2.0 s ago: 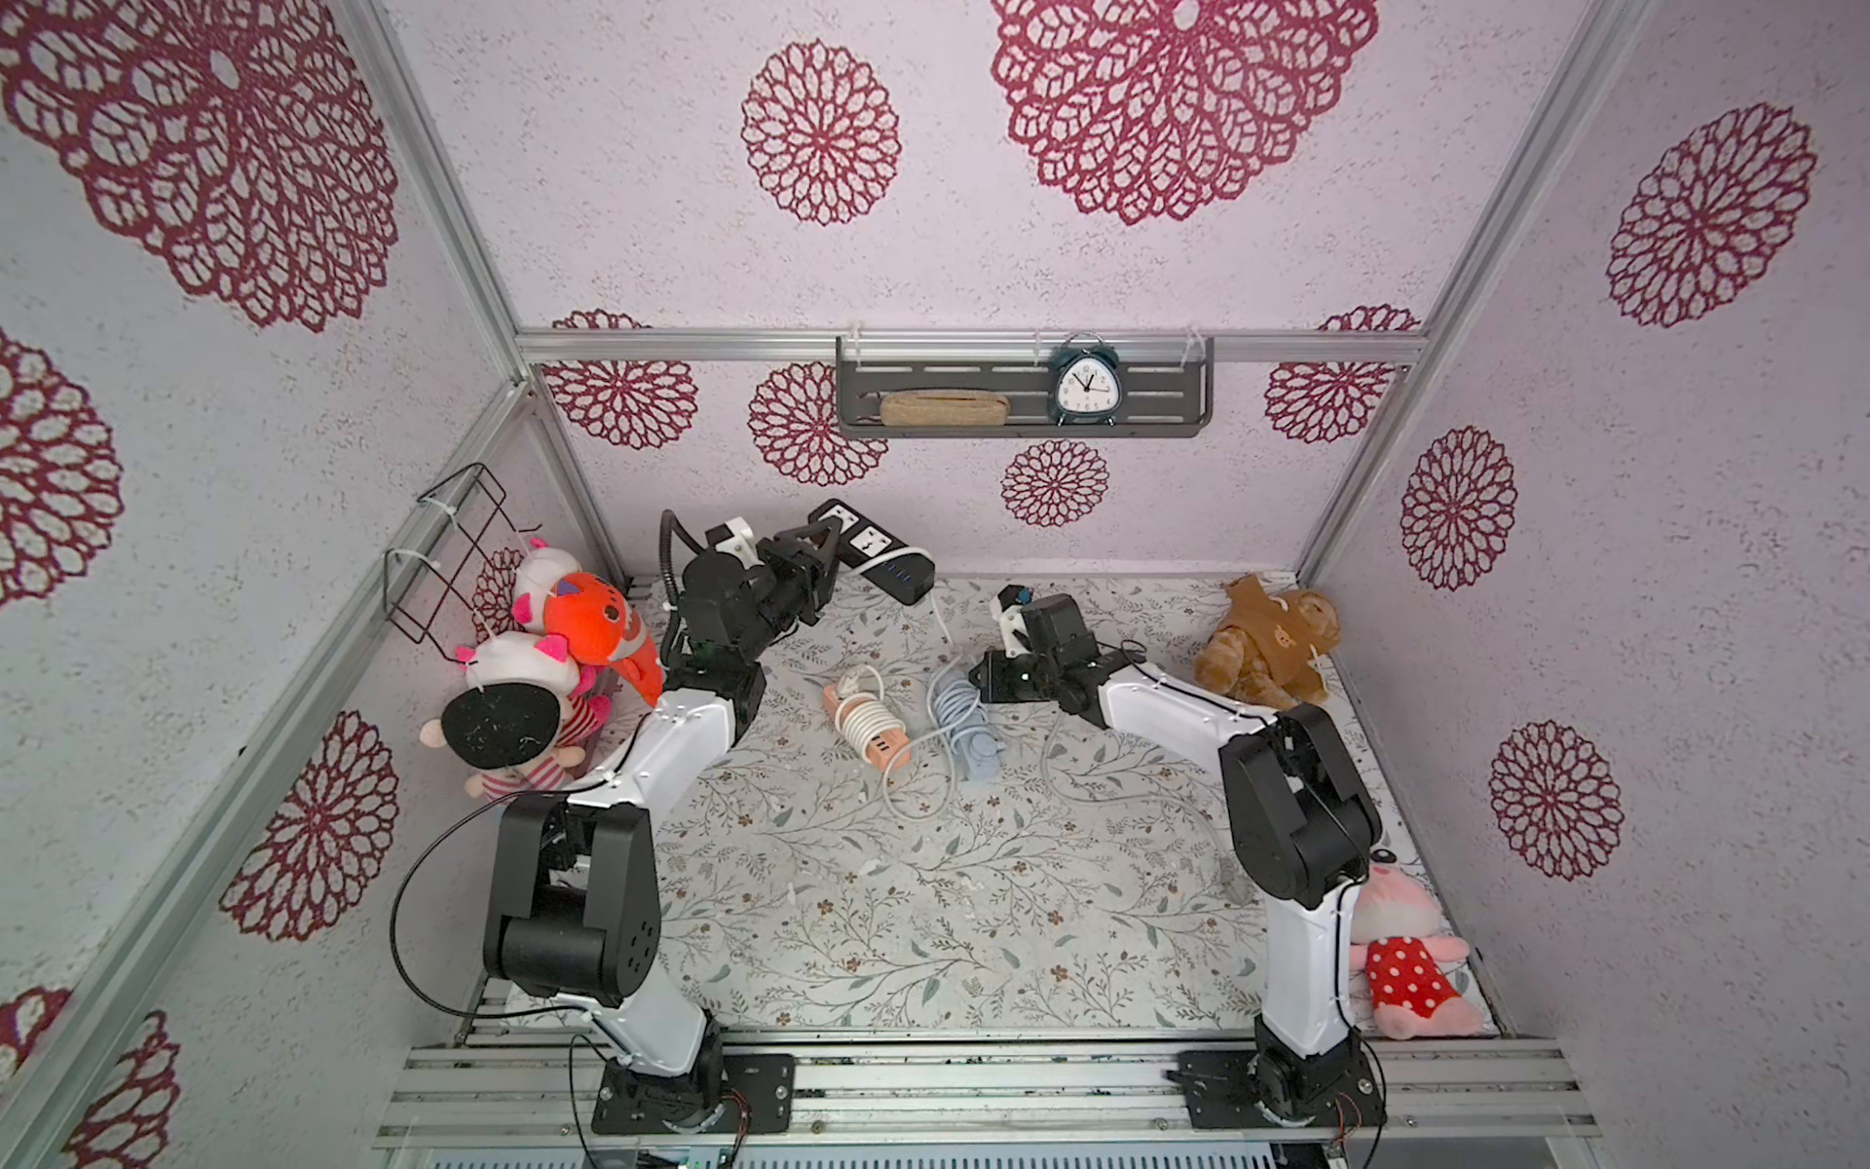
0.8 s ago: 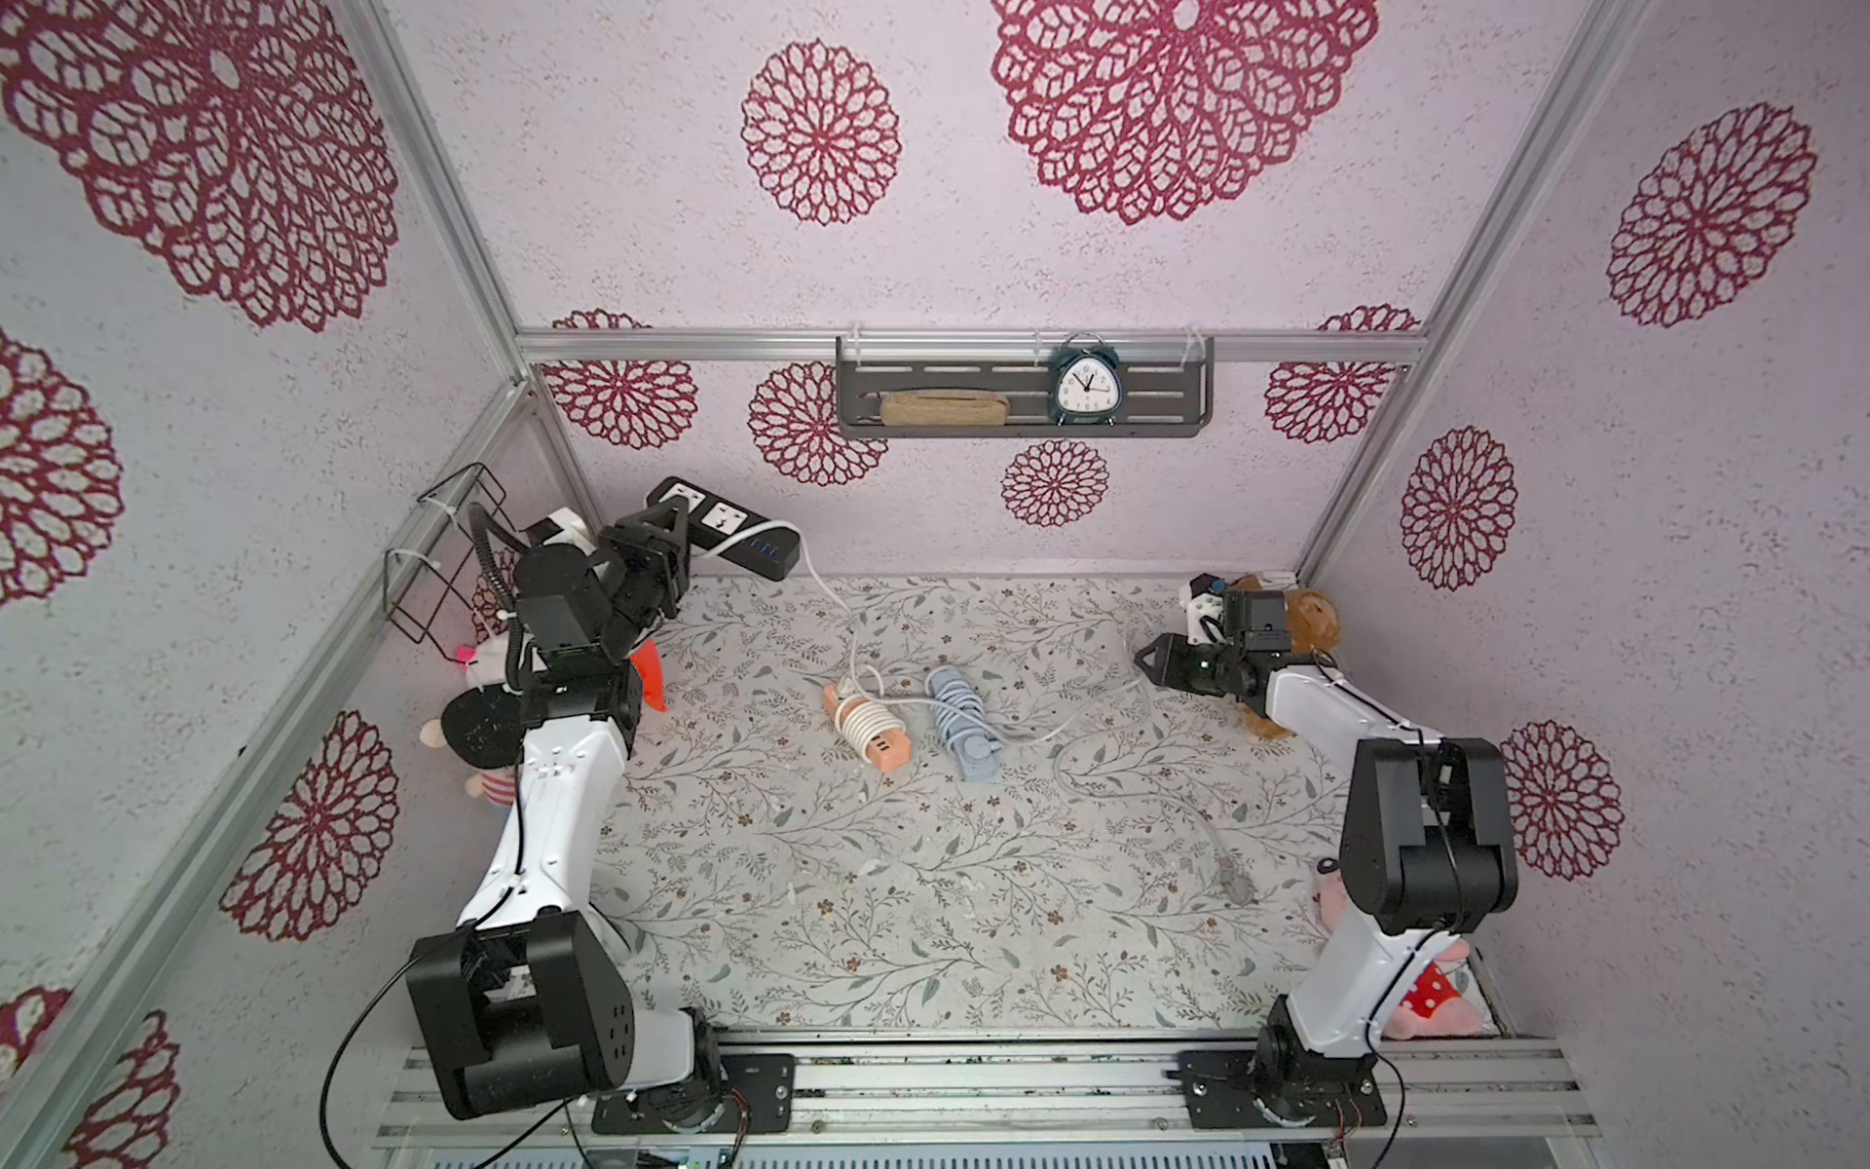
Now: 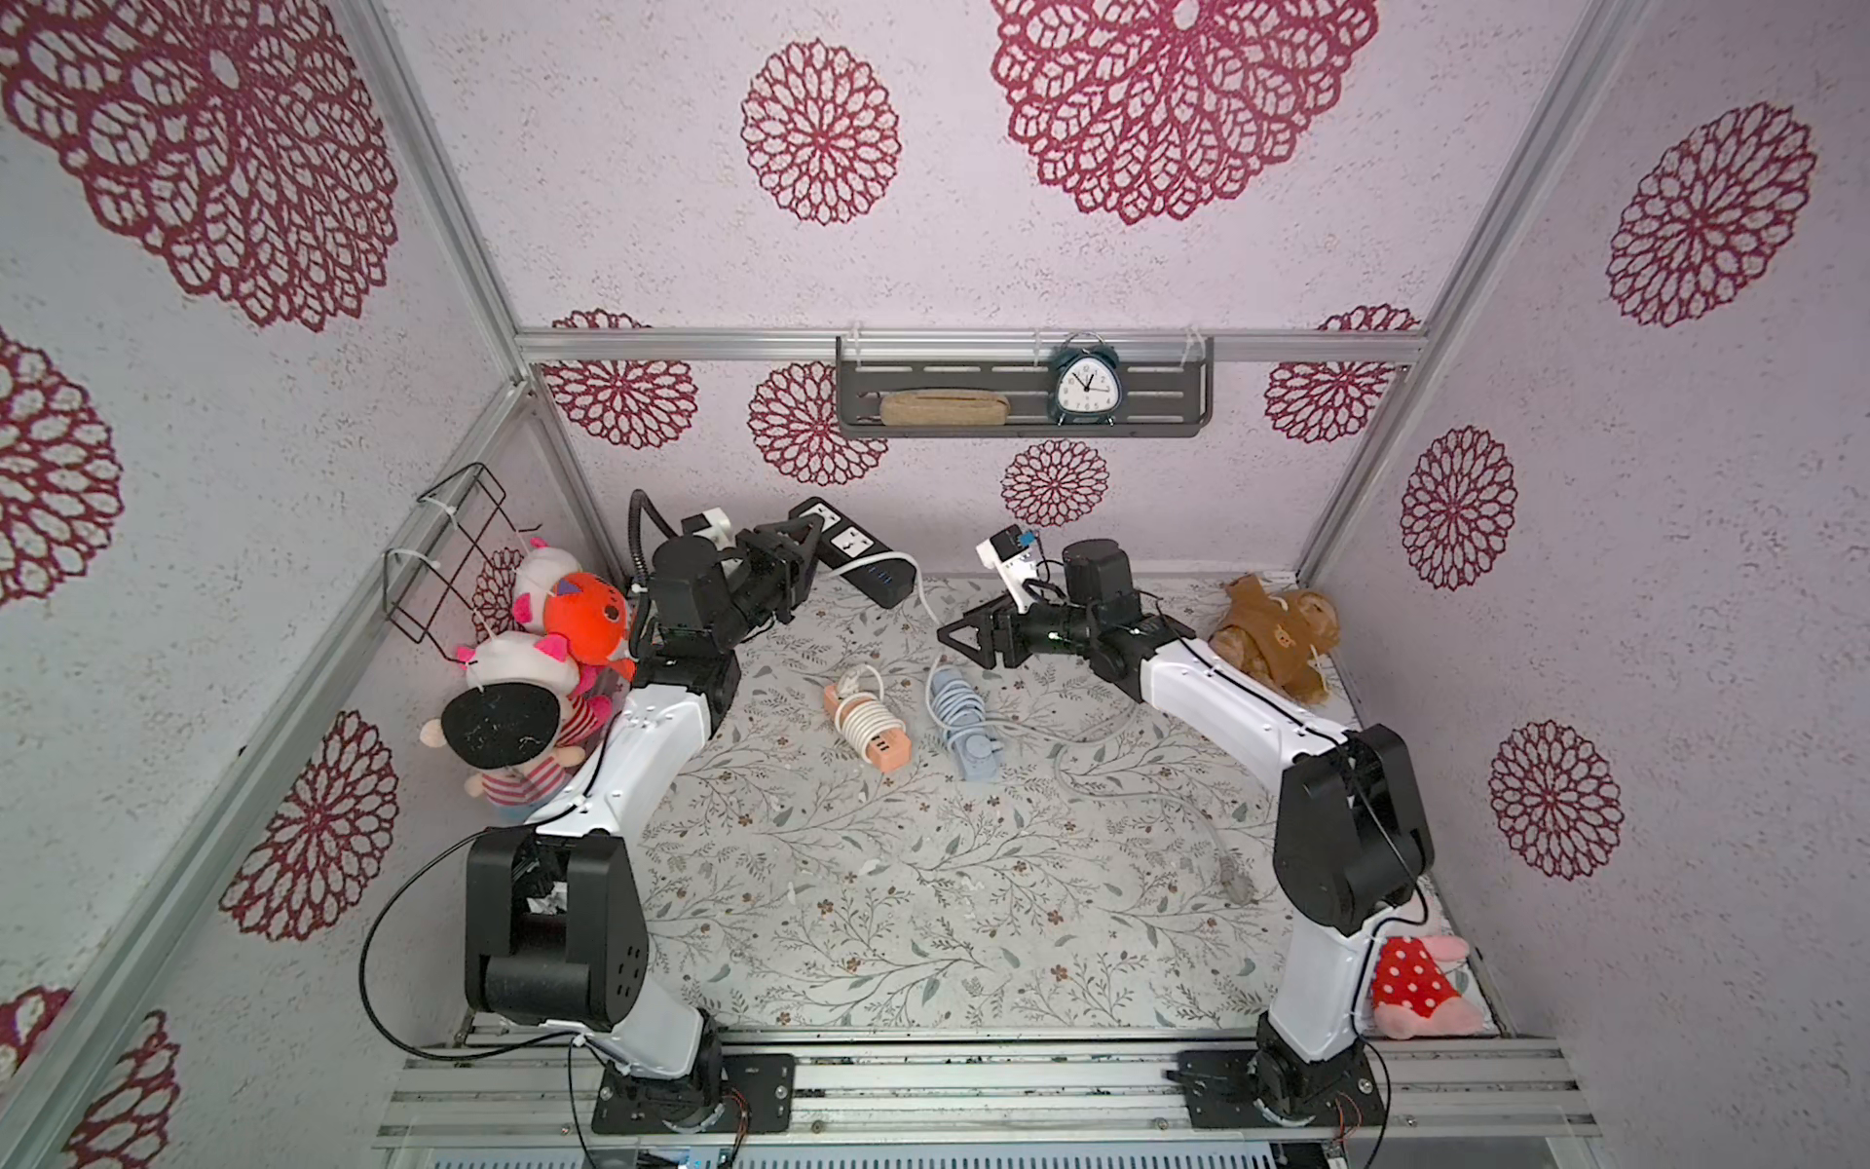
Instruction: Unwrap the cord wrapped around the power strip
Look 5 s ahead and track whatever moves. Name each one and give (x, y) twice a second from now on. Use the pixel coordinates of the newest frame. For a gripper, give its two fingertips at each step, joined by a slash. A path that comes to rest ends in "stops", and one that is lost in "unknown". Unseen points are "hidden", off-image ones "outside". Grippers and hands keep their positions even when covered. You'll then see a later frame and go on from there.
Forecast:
black power strip: (853, 549) (858, 557) (859, 564) (882, 517) (887, 571) (891, 640) (886, 699) (900, 690) (923, 669) (935, 684) (941, 680)
white cord: (929, 620) (932, 610) (958, 608) (958, 649) (1039, 588) (1052, 576) (1052, 597) (1052, 605) (1034, 620) stops
robot's left gripper: (821, 540)/(822, 522) (828, 546)/(828, 527) (827, 553)/(829, 535) (847, 501)/(847, 484) (857, 545)/(856, 529) (879, 612)/(887, 600) (884, 680)/(895, 670) (900, 658)/(912, 650) (924, 636)/(940, 633) (943, 648)/(959, 651) (950, 649)/(966, 653)
robot's right gripper: (940, 633)/(965, 618) (933, 628)/(936, 627) (958, 626)/(960, 623) (971, 700)/(974, 697) (1067, 620)/(1071, 619) (1095, 623)/(1098, 622) (1139, 611)/(1143, 611) (1127, 623)/(1150, 627) (1045, 623)/(1083, 638) (974, 615)/(1003, 633) (955, 616)/(984, 636)

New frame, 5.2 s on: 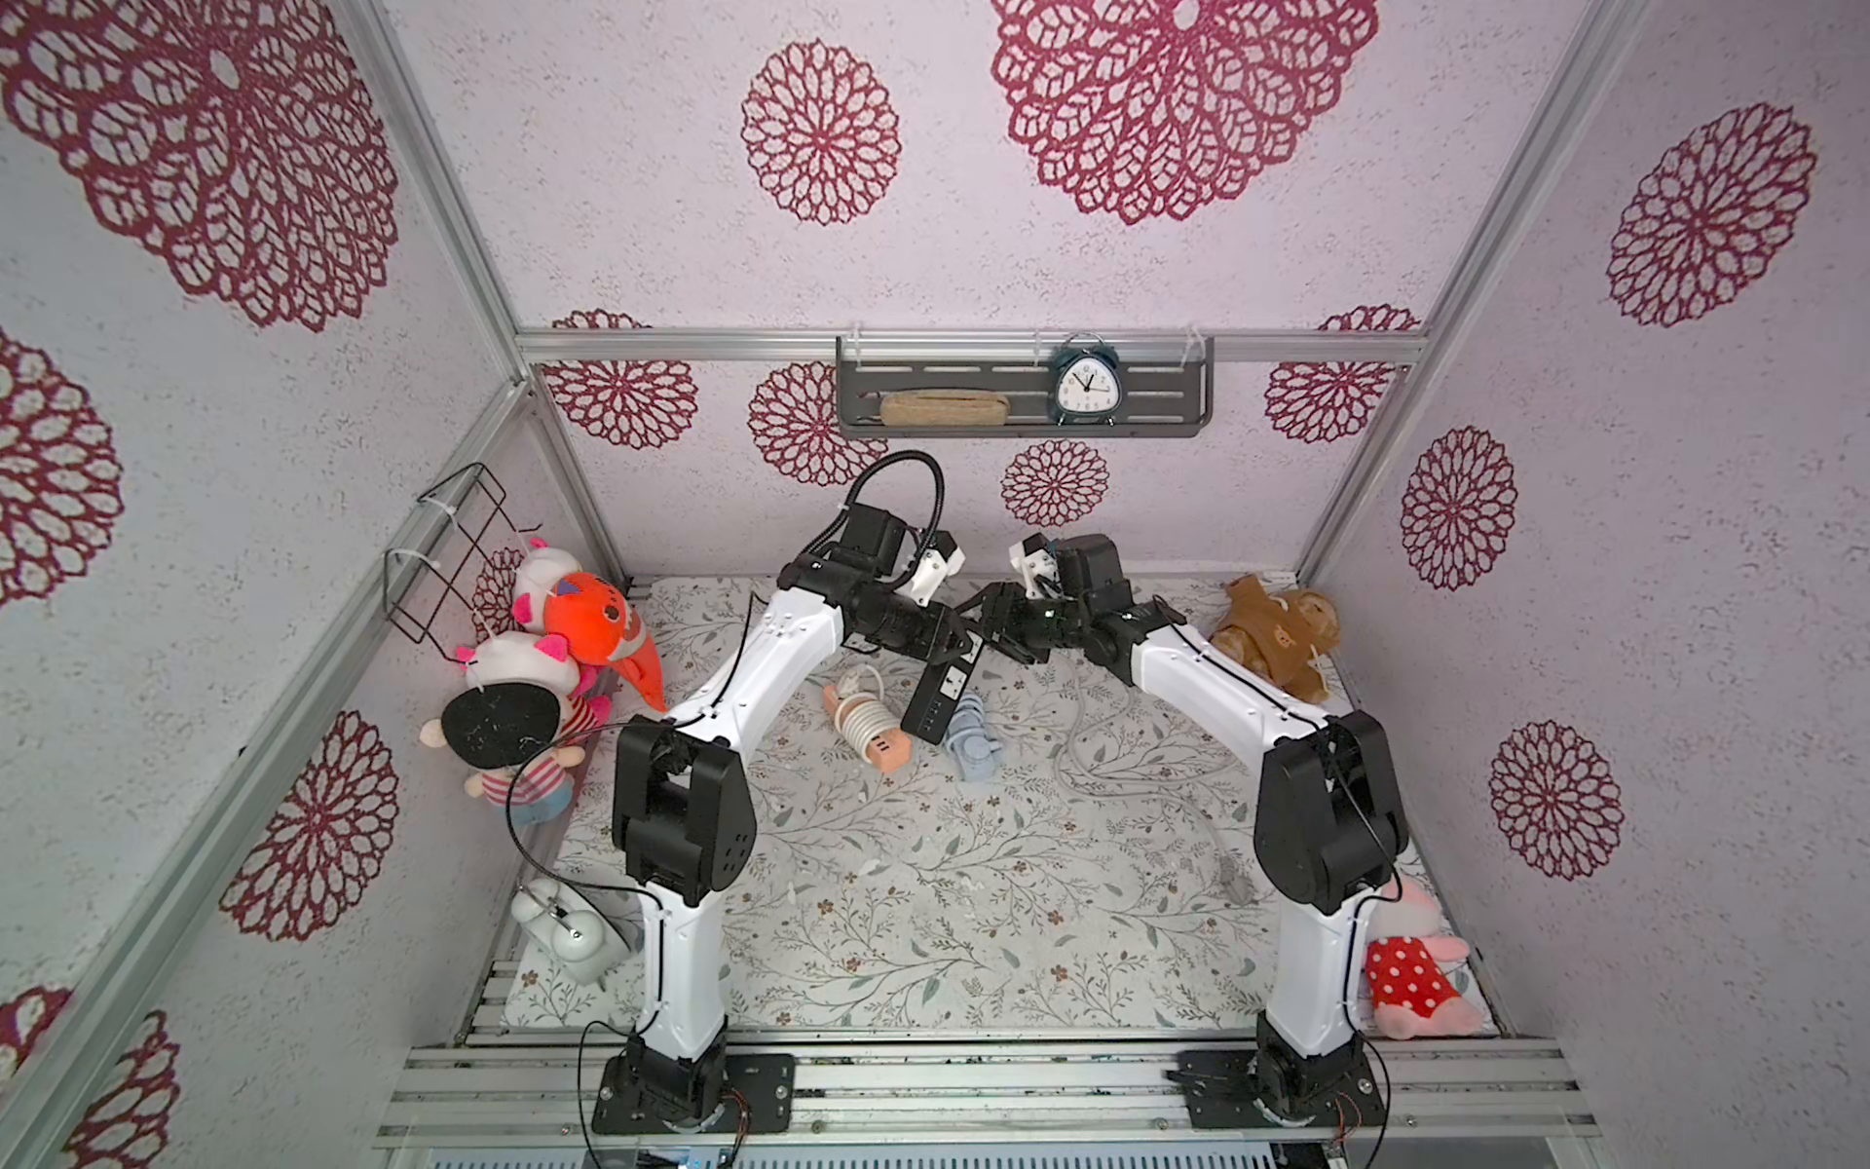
black power strip: (944, 678) (944, 675) (951, 667) (973, 643) (985, 632) (985, 632) (988, 622) (991, 619) (993, 617) (917, 579) (937, 607)
white cord: (1028, 628) (1028, 628) (1030, 628) (1035, 628) (1040, 625) (1041, 623) (1043, 614) (1043, 614) (1043, 614) (1028, 584) (1023, 590)
robot's left gripper: (954, 644)/(971, 648) (942, 639)/(980, 650) (891, 639)/(957, 673) (923, 665)/(984, 703) (938, 658)/(964, 674) (919, 660)/(979, 701) (935, 618)/(996, 661) (944, 609)/(989, 643) (946, 617)/(980, 644) (899, 581)/(939, 599) (934, 615)/(966, 625)
robot's right gripper: (949, 616)/(974, 633) (952, 613)/(973, 629) (966, 620)/(989, 639) (979, 604)/(1002, 625) (985, 592)/(1007, 614) (987, 597)/(1009, 621) (997, 561)/(1019, 587) (993, 571)/(1016, 597) (991, 572)/(1014, 599) (1047, 544)/(1079, 572) (979, 621)/(1010, 614)

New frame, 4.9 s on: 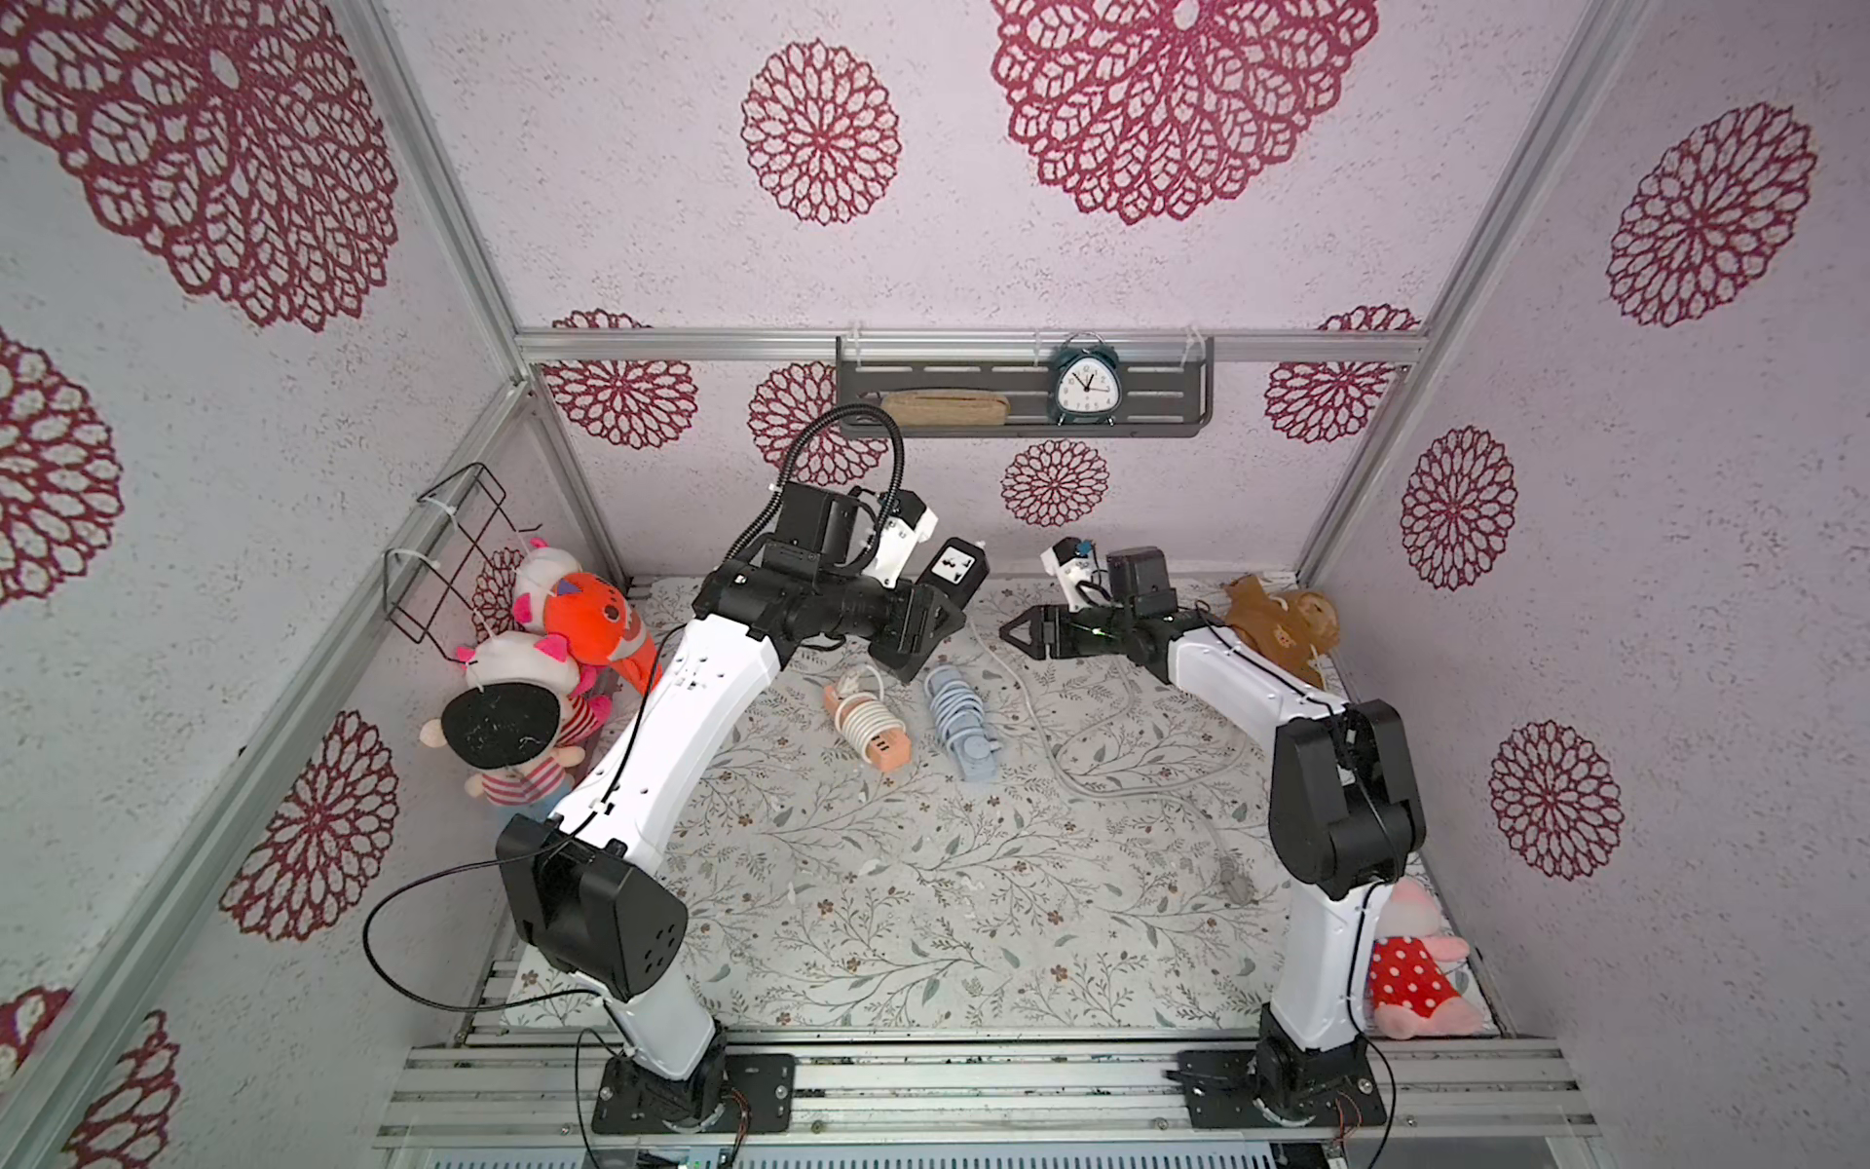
black power strip: (935, 605) (947, 617) (923, 622) (854, 618) (785, 633) (727, 657) (702, 680) (704, 707) stops
white cord: (1023, 590) (1023, 590) (1005, 579) (976, 591) (945, 609) (928, 621) (920, 628) stops
robot's left gripper: (927, 610)/(961, 621) (945, 624)/(975, 632) (917, 629)/(951, 637) (856, 594)/(895, 599) (765, 629)/(804, 628) (691, 660)/(729, 651) (671, 689)/(707, 675) (675, 695)/(717, 677) (671, 704)/(726, 680) (646, 677)/(711, 653) (729, 658)/(796, 653)
robot's right gripper: (1000, 631)/(1029, 629) (975, 578)/(988, 572) (989, 553)/(1000, 549) (1008, 622)/(1040, 615) (1067, 680)/(1103, 676) (1137, 716)/(1178, 721) (1172, 741)/(1209, 756) (1146, 730)/(1182, 745) (1150, 731)/(1170, 738) (1141, 703)/(1144, 704) (1149, 737)/(1182, 748)

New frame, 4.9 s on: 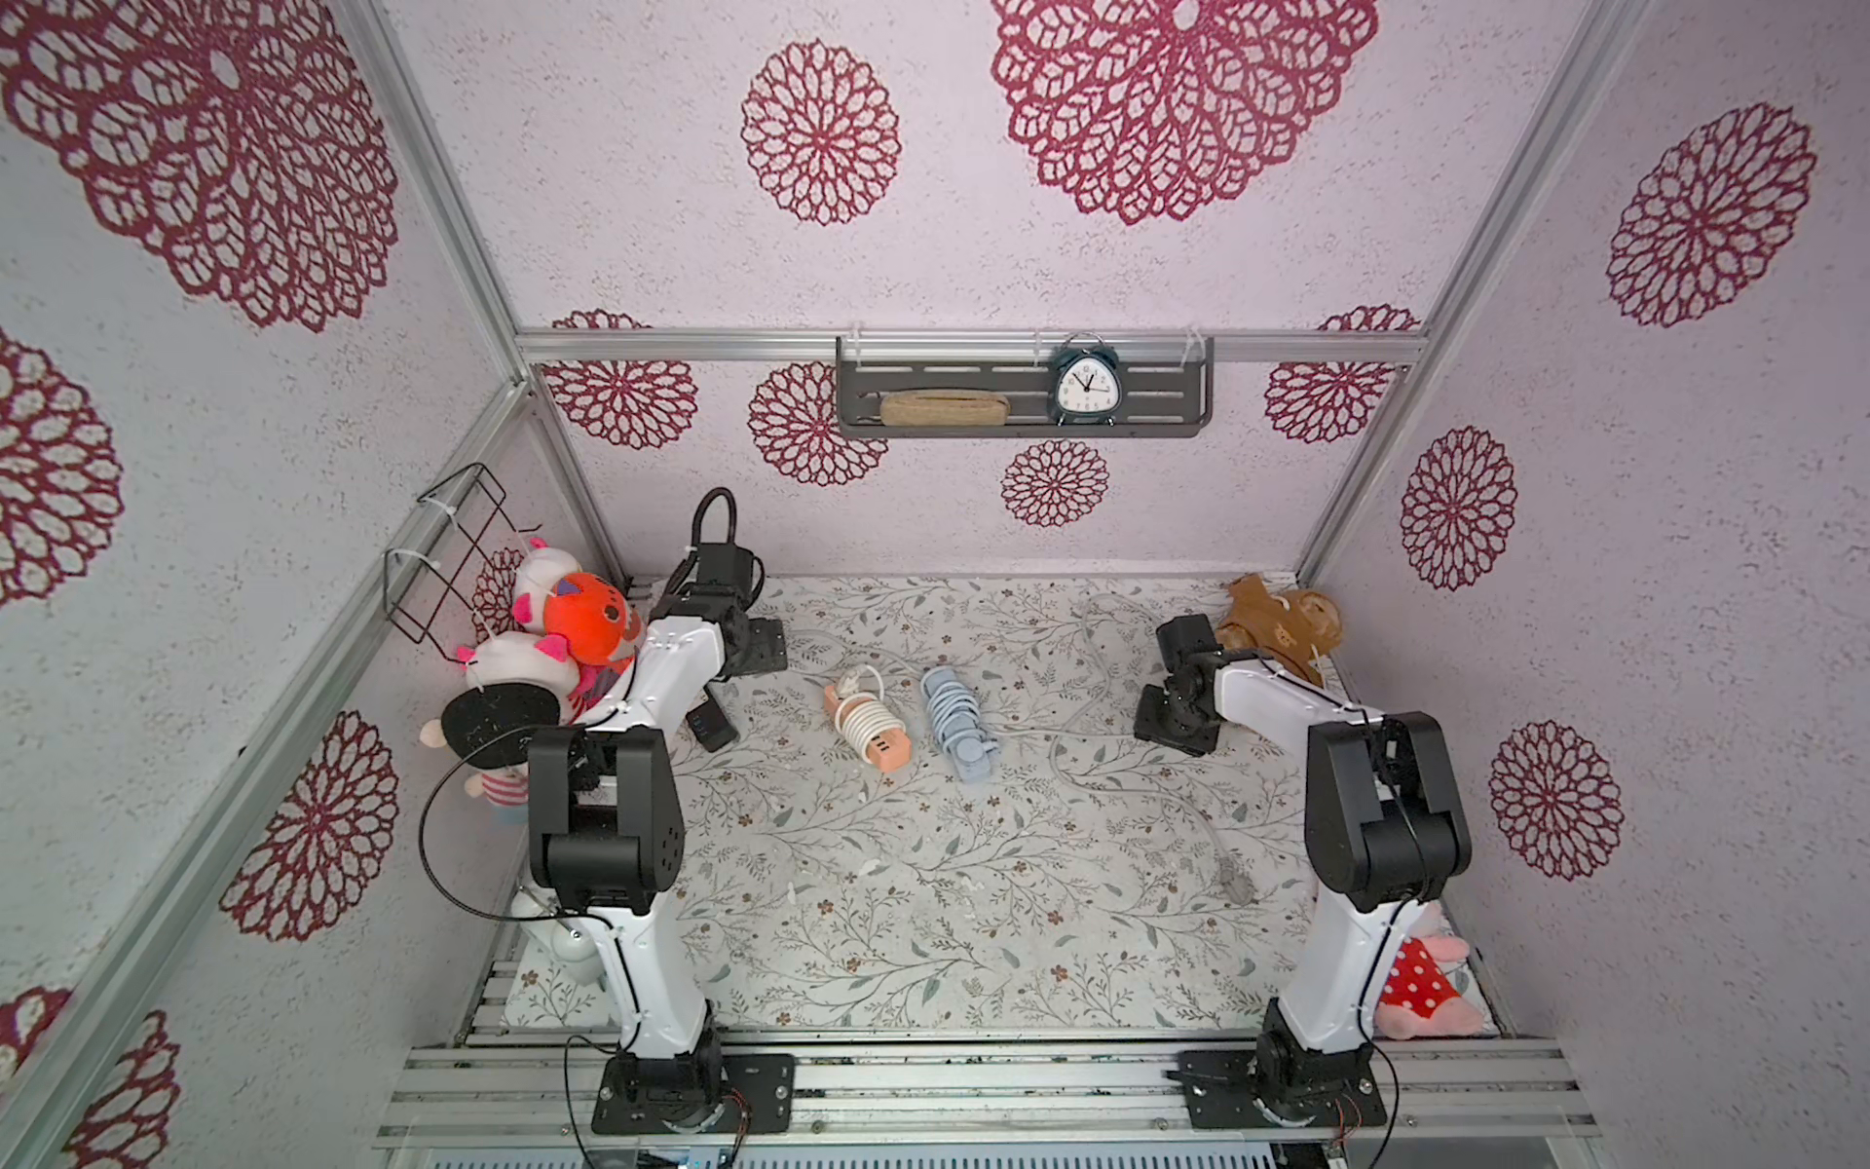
white cord: (920, 637) (920, 637) (920, 637) (1000, 657) (1041, 655) (1041, 642) (1040, 636) (1025, 585) (1004, 544) (990, 542) (981, 548)
robot's left gripper: (703, 664)/(769, 655) (806, 631)/(868, 640) (866, 622)/(917, 636) (923, 635)/(968, 653) (990, 665)/(1027, 682) (1017, 667)/(1031, 674) (1033, 663)/(1034, 664) (1019, 615)/(1021, 616) (950, 548)/(952, 549) (867, 558)/(870, 560) (832, 562)/(853, 574)
robot's right gripper: (1143, 732)/(1176, 742) (1142, 724)/(1172, 733) (1148, 710)/(1153, 712) (1098, 626)/(1103, 629) (1075, 604)/(1079, 607) (1065, 597)/(1068, 600) (1063, 598)/(1067, 601) (1084, 681)/(1120, 702) (1113, 746)/(1151, 761) (1163, 798)/(1207, 803) (1196, 845)/(1236, 851)

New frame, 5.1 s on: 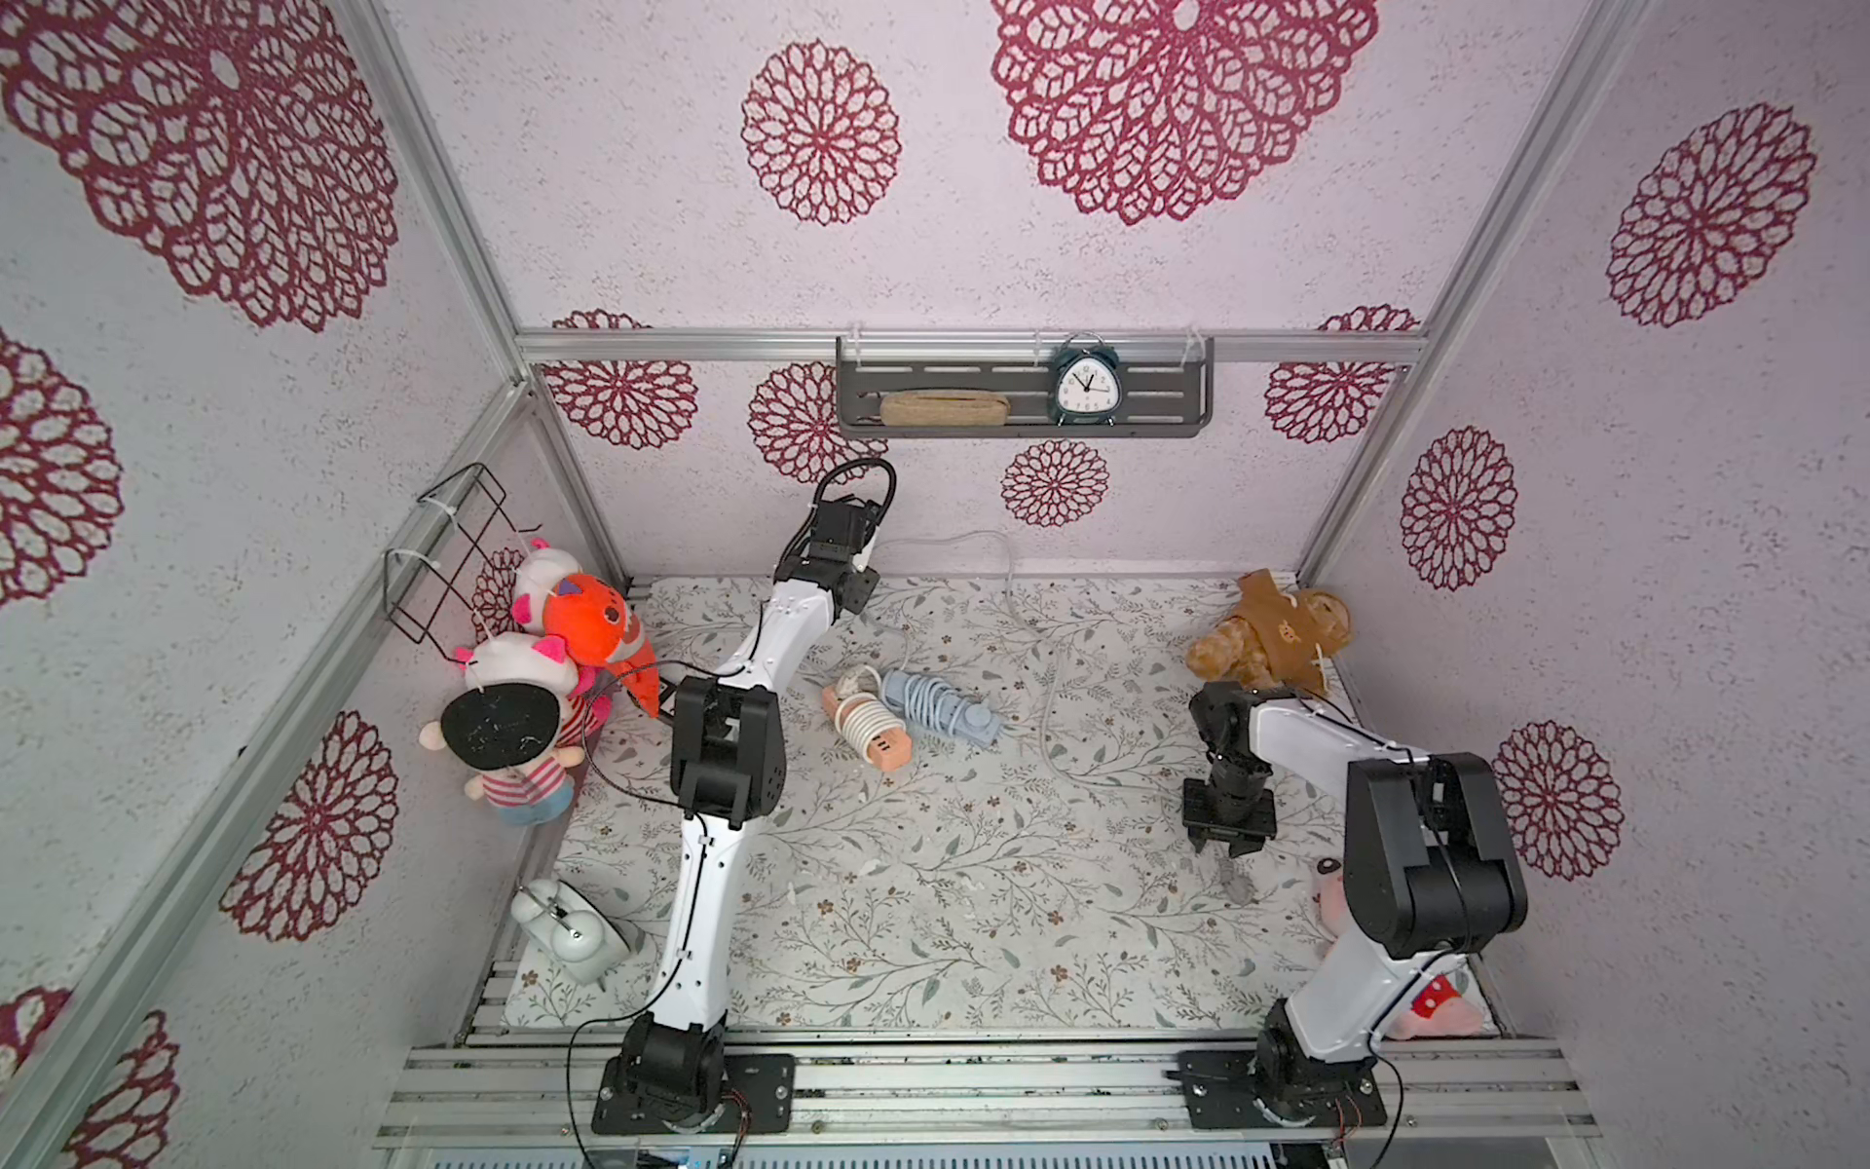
blue power strip with cord: (941, 707) (941, 707) (941, 707) (941, 707) (939, 707) (938, 707) (952, 709) (970, 711) (987, 713) (1010, 709) (1033, 704)
robot's left gripper: (829, 566)/(855, 581) (810, 584)/(859, 606) (810, 660)/(866, 666) (810, 676)/(871, 675) (793, 693)/(863, 681) (779, 731)/(849, 713) (777, 725)/(848, 707) (776, 724)/(847, 707) (800, 720)/(868, 701) (821, 716)/(886, 707) (838, 748)/(902, 748)
robot's right gripper: (1197, 850)/(1230, 855) (1196, 816)/(1201, 816) (1142, 660)/(1147, 660) (1142, 651)/(1172, 650) (1089, 626)/(1139, 615) (963, 739)/(1003, 698) (942, 745)/(968, 716) (975, 778)/(1000, 755) (994, 773)/(1021, 757) (1046, 746)/(1077, 736) (1047, 753)/(1077, 743)

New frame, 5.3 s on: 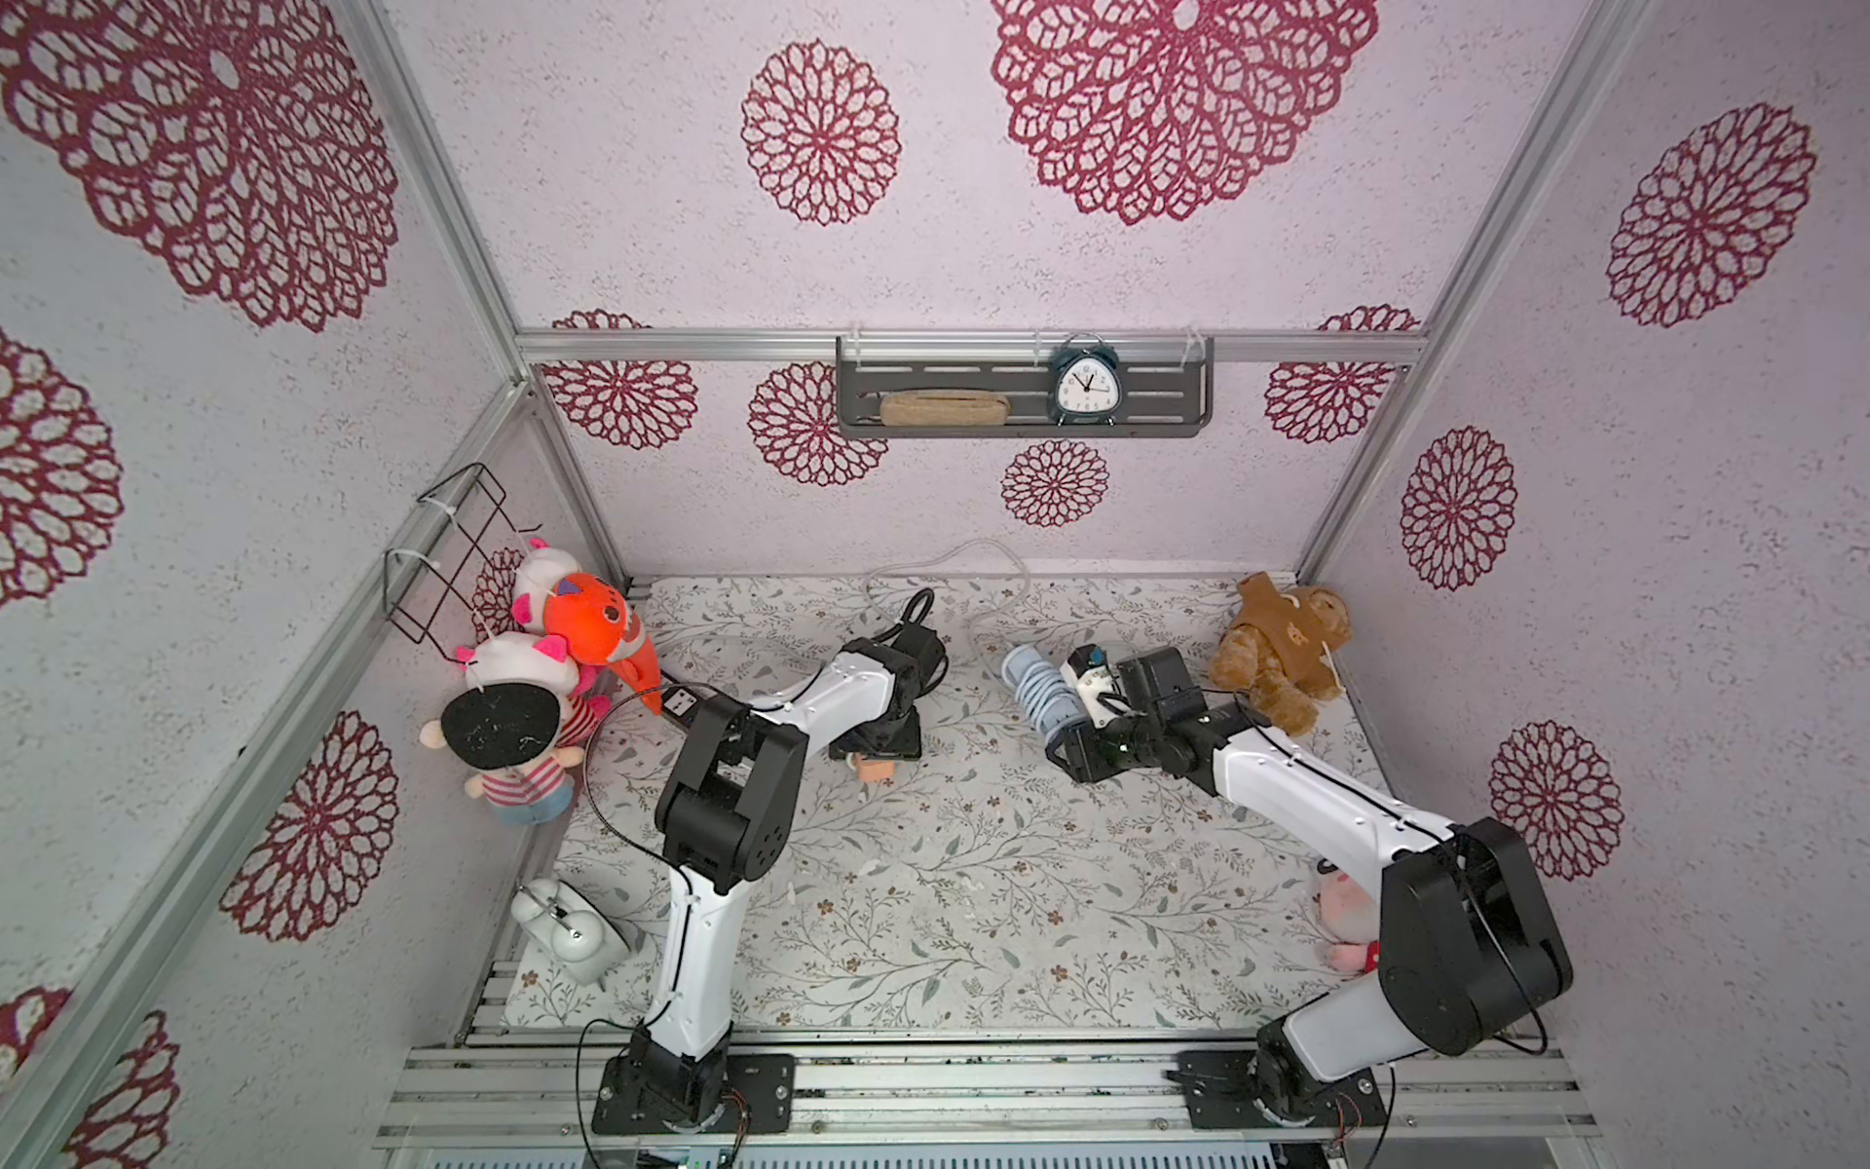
orange power strip with cord: (874, 734) (816, 791) (758, 855) (743, 869) stops
blue power strip with cord: (1046, 701) (1044, 701) (1039, 708) (1031, 710) (1001, 712) (982, 712) (973, 709) (976, 704) (975, 707) (963, 718) (931, 695)
robot's left gripper: (842, 752)/(893, 753) (771, 803)/(829, 797) (714, 907)/(770, 881) (717, 903)/(783, 870) (728, 777)/(807, 745) (877, 706)/(921, 680) (906, 699)/(955, 662) (929, 686)/(964, 657) (943, 667)/(961, 650) (925, 667)/(945, 652) (926, 645)/(945, 636)
robot's right gripper: (1047, 754)/(1077, 743) (1046, 755)/(1075, 745) (1042, 765)/(1070, 755) (1037, 766)/(1065, 757) (1023, 761)/(1041, 742) (1016, 763)/(1024, 742) (1004, 751)/(1013, 732) (996, 746)/(1004, 728) (991, 750)/(1001, 733) (1021, 730)/(1048, 697) (998, 775)/(1011, 729)

